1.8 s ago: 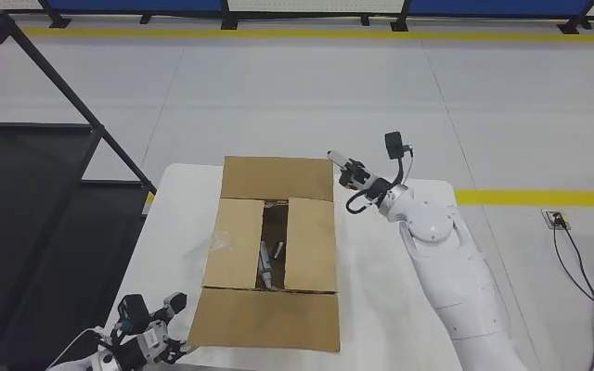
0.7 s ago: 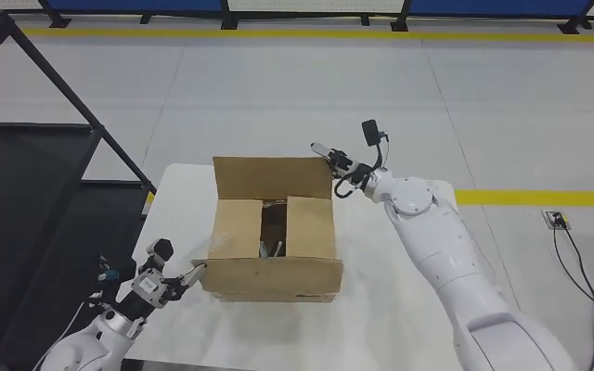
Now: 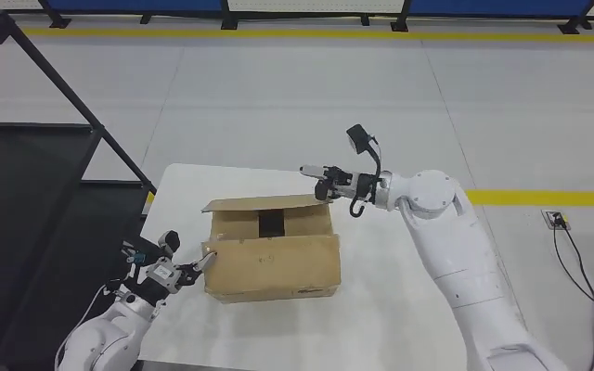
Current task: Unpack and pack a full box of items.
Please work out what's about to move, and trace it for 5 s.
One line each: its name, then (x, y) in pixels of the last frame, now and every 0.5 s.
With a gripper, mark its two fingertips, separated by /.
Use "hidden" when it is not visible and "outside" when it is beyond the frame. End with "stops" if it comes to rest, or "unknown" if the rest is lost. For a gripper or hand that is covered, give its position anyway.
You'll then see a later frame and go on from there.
robot's left gripper: (171, 232)/(217, 255) (176, 230)/(223, 251) (181, 228)/(228, 249) (110, 246)/(147, 244) (104, 254)/(150, 248) (137, 255)/(191, 276) (147, 248)/(199, 271) (169, 242)/(197, 256) (176, 248)/(177, 248) (166, 250)/(166, 250) (160, 249)/(166, 251)
robot's right gripper: (302, 168)/(318, 188) (281, 175)/(302, 212) (274, 199)/(296, 231) (274, 207)/(298, 228) (273, 208)/(296, 230) (274, 210)/(297, 231) (272, 212)/(296, 232) (271, 211)/(296, 232) (270, 211)/(295, 232) (265, 209)/(292, 231) (262, 210)/(288, 231)

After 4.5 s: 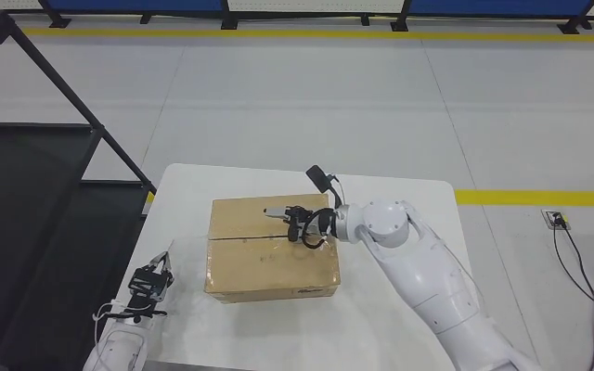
clear tape strip: (188, 245) (188, 246) (187, 247) (187, 248) (187, 249) (190, 250) (193, 249) (194, 246) (191, 240) (181, 229) (177, 221)
robot's left gripper: (166, 250)/(166, 250) (160, 249)/(166, 251) (140, 247)/(183, 259) (129, 253)/(180, 266) (120, 261)/(175, 274) (144, 268)/(187, 282) (141, 257)/(191, 275) (159, 237)/(204, 257) (135, 227)/(186, 235) (96, 226)/(153, 221) (79, 219)/(143, 213)
robot's right gripper: (265, 209)/(292, 231) (262, 210)/(288, 231) (242, 216)/(268, 237) (209, 225)/(241, 244) (200, 219)/(233, 239) (197, 218)/(231, 233) (205, 215)/(233, 224) (271, 222)/(285, 226) (291, 220)/(302, 228) (296, 212)/(306, 224) (305, 210)/(312, 223)

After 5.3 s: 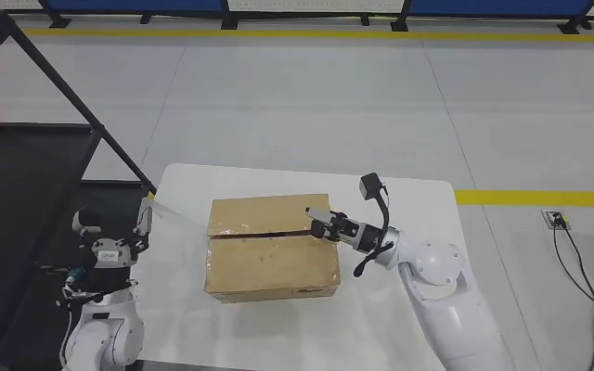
clear tape strip: (178, 218) (187, 213) (183, 220) (193, 245) (194, 245) (195, 245) (183, 224) (165, 220) (171, 228) (182, 238) (193, 249)
robot's left gripper: (79, 211)/(154, 209) (102, 196)/(180, 202) (148, 200)/(223, 224) (107, 244)/(179, 262) (142, 249)/(193, 271) (152, 231)/(200, 251) (121, 215)/(178, 219) (90, 221)/(156, 211) (70, 243)/(142, 224) (54, 248)/(133, 223) (85, 244)/(159, 232)
robot's right gripper: (309, 209)/(315, 223) (318, 209)/(322, 224) (322, 207)/(323, 222) (328, 204)/(328, 220) (320, 200)/(323, 217) (322, 201)/(326, 218) (318, 201)/(323, 218) (320, 202)/(325, 218) (305, 198)/(314, 222) (302, 200)/(314, 227) (305, 202)/(316, 228)

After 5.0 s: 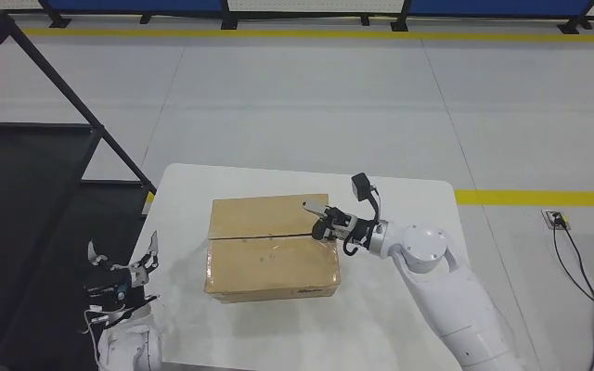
clear tape strip: (193, 249) (194, 249) (196, 247) (171, 228) (173, 225) (179, 230) (175, 232) (171, 236) (166, 240) (161, 242) (161, 242)
robot's left gripper: (85, 244)/(159, 232) (146, 250)/(196, 279) (152, 231)/(204, 246) (118, 220)/(180, 221) (105, 226)/(174, 225) (96, 231)/(158, 227) (138, 226)/(139, 226) (130, 232)/(130, 232) (121, 237)/(122, 237) (107, 242)/(107, 242) (113, 243)/(113, 243)
robot's right gripper: (305, 202)/(316, 228) (308, 202)/(318, 228) (305, 203)/(317, 228) (302, 203)/(315, 228) (303, 203)/(316, 228) (303, 202)/(315, 226) (304, 203)/(316, 227) (303, 203)/(316, 228) (301, 203)/(314, 227) (297, 199)/(309, 224) (274, 208)/(292, 231)

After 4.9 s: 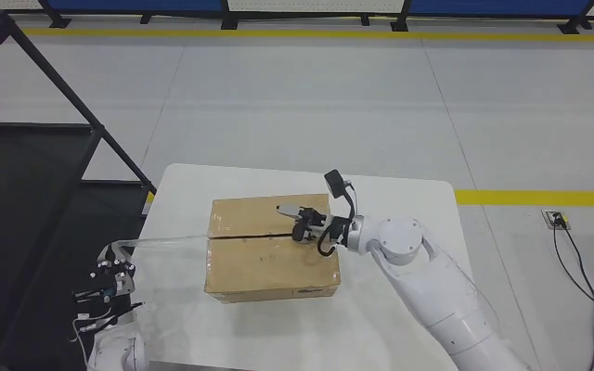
clear tape strip: (161, 242) (162, 242) (160, 245) (160, 249) (163, 254) (169, 258) (175, 262) stops
robot's left gripper: (109, 243)/(110, 243) (114, 243)/(114, 243) (95, 250)/(134, 244) (79, 259)/(149, 248) (102, 263)/(167, 263) (118, 269)/(177, 280) (78, 296)/(150, 298) (89, 291)/(147, 299) (140, 298)/(150, 289) (154, 295)/(161, 279) (175, 289)/(168, 256)
robot's right gripper: (279, 206)/(296, 229) (252, 213)/(274, 237) (233, 214)/(258, 239) (229, 212)/(255, 237) (228, 210)/(254, 236) (227, 209)/(253, 234) (230, 206)/(256, 231) (245, 204)/(268, 227) (249, 206)/(272, 229) stops

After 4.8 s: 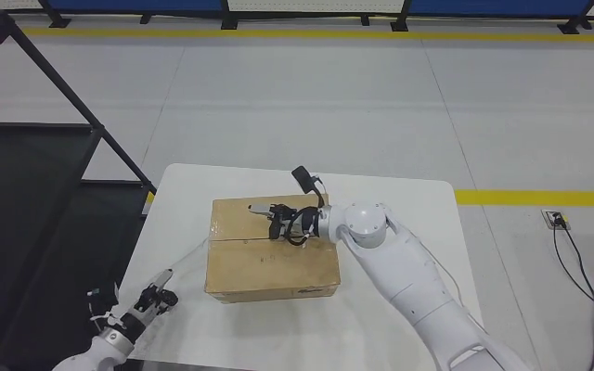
clear tape strip: (176, 262) (178, 258) (172, 247) (168, 238) (174, 222) (199, 208) (228, 204) stops
robot's left gripper: (171, 295)/(169, 270) (173, 273)/(154, 239) (153, 248)/(124, 220) (137, 232)/(115, 209) (144, 211)/(136, 193) (191, 206)/(214, 194) (229, 210)/(264, 206) (238, 218)/(274, 217) (159, 203)/(162, 182) (167, 210)/(178, 194) (204, 196)/(212, 170)
robot's right gripper: (250, 205)/(274, 229) (252, 204)/(275, 228) (256, 203)/(279, 227) (267, 201)/(285, 225) (302, 193)/(309, 218) (348, 193)/(343, 219) (361, 192)/(352, 219) (363, 192)/(353, 219) (364, 190)/(353, 218) (371, 197)/(360, 224) (370, 202)/(361, 228)

